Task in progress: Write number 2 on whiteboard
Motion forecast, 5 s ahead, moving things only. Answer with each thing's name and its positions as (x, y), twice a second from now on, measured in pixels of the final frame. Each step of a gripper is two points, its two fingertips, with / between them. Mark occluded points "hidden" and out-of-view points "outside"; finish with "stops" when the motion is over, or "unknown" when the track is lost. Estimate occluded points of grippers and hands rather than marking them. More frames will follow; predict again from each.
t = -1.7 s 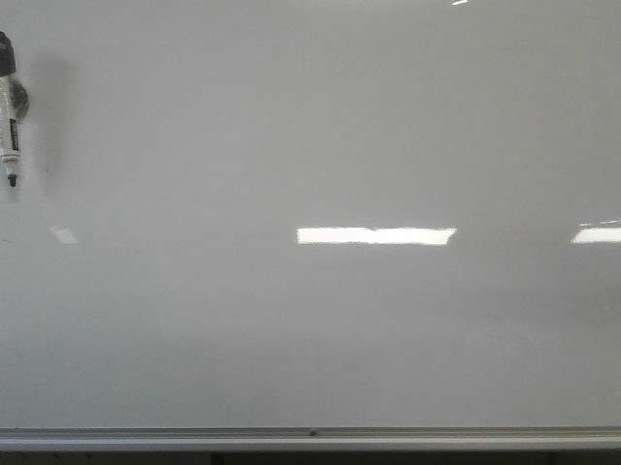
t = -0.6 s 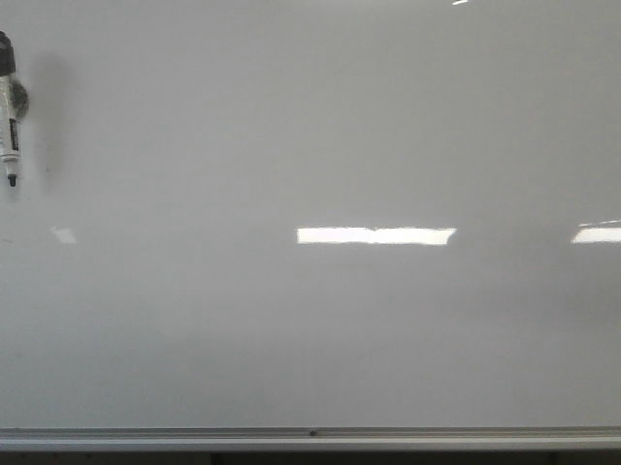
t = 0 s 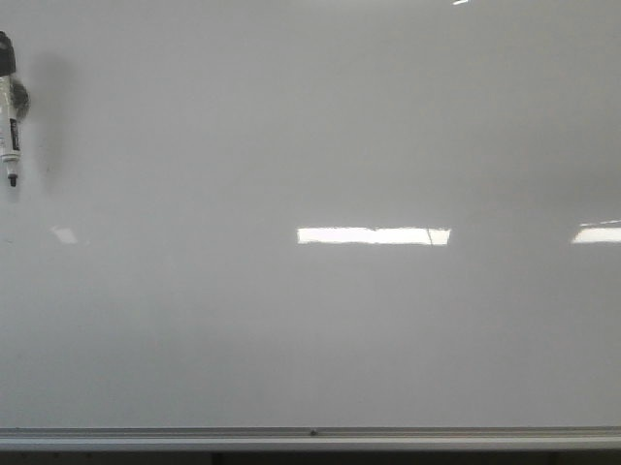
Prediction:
black and white marker with taped magnet: (7, 108) (7, 108) (7, 108) (7, 108) (7, 108) (7, 108) (7, 108) (11, 106) (4, 105) (34, 81) (72, 52)
left gripper: outside outside outside outside outside outside (47, 103)/(53, 143) (50, 101)/(39, 141) (49, 100)/(26, 140) (49, 108)/(39, 125) (50, 119)/(57, 106)

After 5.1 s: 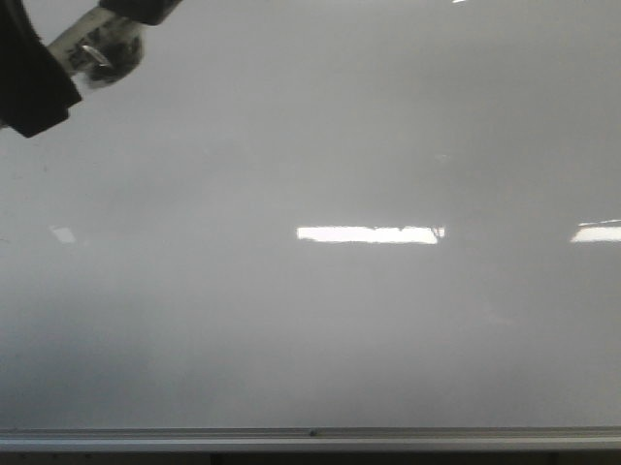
black and white marker with taped magnet: (78, 47) (201, 42) (325, 36) (324, 35) (453, 14) (546, 3) (567, 12) (547, 32) (539, 78) (544, 120) (575, 90)
left gripper: (50, 120)/(60, 103) (165, 121)/(179, 101) (280, 122)/(298, 100) (279, 122)/(297, 101) outside outside outside outside outside outside outside
right gripper: outside outside (454, 34)/(423, 17) (450, 29)/(421, 14) outside outside (604, 17)/(615, 35) (569, 35)/(576, 20) (560, 93)/(556, 42) (566, 149)/(554, 91) (604, 119)/(597, 47)

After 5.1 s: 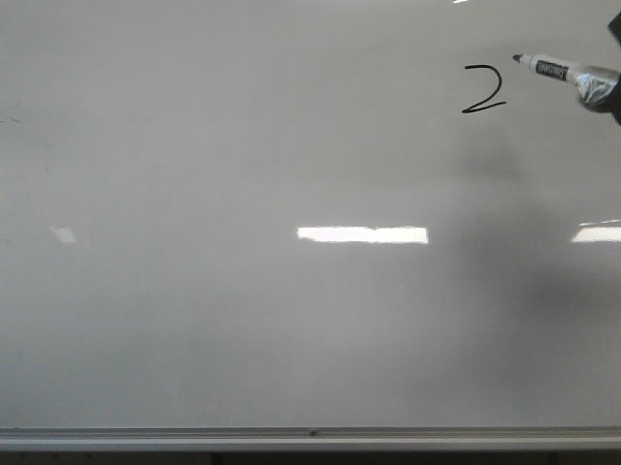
black and white marker with taped magnet: (586, 78) (561, 99) (552, 104) (542, 109) (452, 111) hidden hidden (10, 78) (17, 89) (21, 95) (21, 95)
left gripper: outside outside outside (476, 181)/(503, 145) (389, 165)/(412, 136) outside outside (22, 90)/(13, 105) (42, 104)/(33, 118) outside outside

